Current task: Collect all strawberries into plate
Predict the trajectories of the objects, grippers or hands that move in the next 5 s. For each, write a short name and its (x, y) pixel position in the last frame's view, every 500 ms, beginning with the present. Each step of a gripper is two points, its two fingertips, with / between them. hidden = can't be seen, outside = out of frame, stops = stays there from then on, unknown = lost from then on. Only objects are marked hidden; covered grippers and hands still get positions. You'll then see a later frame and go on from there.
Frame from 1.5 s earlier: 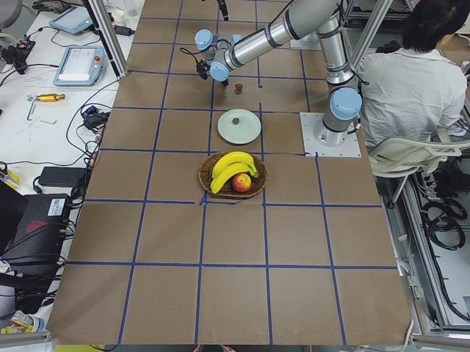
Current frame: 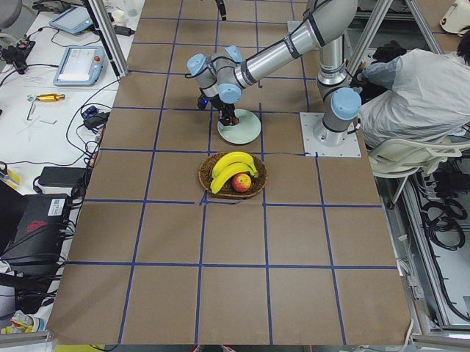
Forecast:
small red strawberry: (234, 121) (232, 126) (231, 132) stops
robot's left gripper: (234, 126)/(236, 121) (235, 134)/(237, 128) (227, 130)/(232, 117) (223, 102)/(224, 89) (226, 88)/(225, 75) (230, 90)/(230, 78) (233, 88)/(233, 84) (233, 86)/(233, 86) (232, 86)/(232, 83) (238, 93)/(237, 82) (240, 92)/(240, 88)

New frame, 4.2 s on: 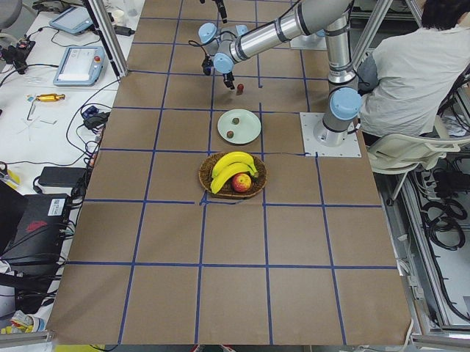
small red strawberry: (240, 88) (240, 88) (239, 91) (237, 99) (234, 108) (234, 121) (234, 134) (234, 139) stops
robot's left gripper: (233, 88)/(233, 82) (239, 94)/(239, 84) (240, 92)/(239, 87) (233, 92)/(233, 88) (235, 114)/(237, 109) (239, 124)/(241, 120) (230, 126)/(235, 113) (212, 110)/(216, 97) (211, 84)/(211, 70) (215, 71)/(216, 57) (215, 73)/(216, 58)
robot's right gripper: (225, 23)/(221, 12) (225, 23)/(221, 13) (224, 24)/(220, 14) (224, 24)/(220, 13) (223, 24)/(220, 13) (223, 23)/(219, 12) (223, 20)/(219, 10) (222, 14)/(218, 3) (220, 6)/outside outside outside

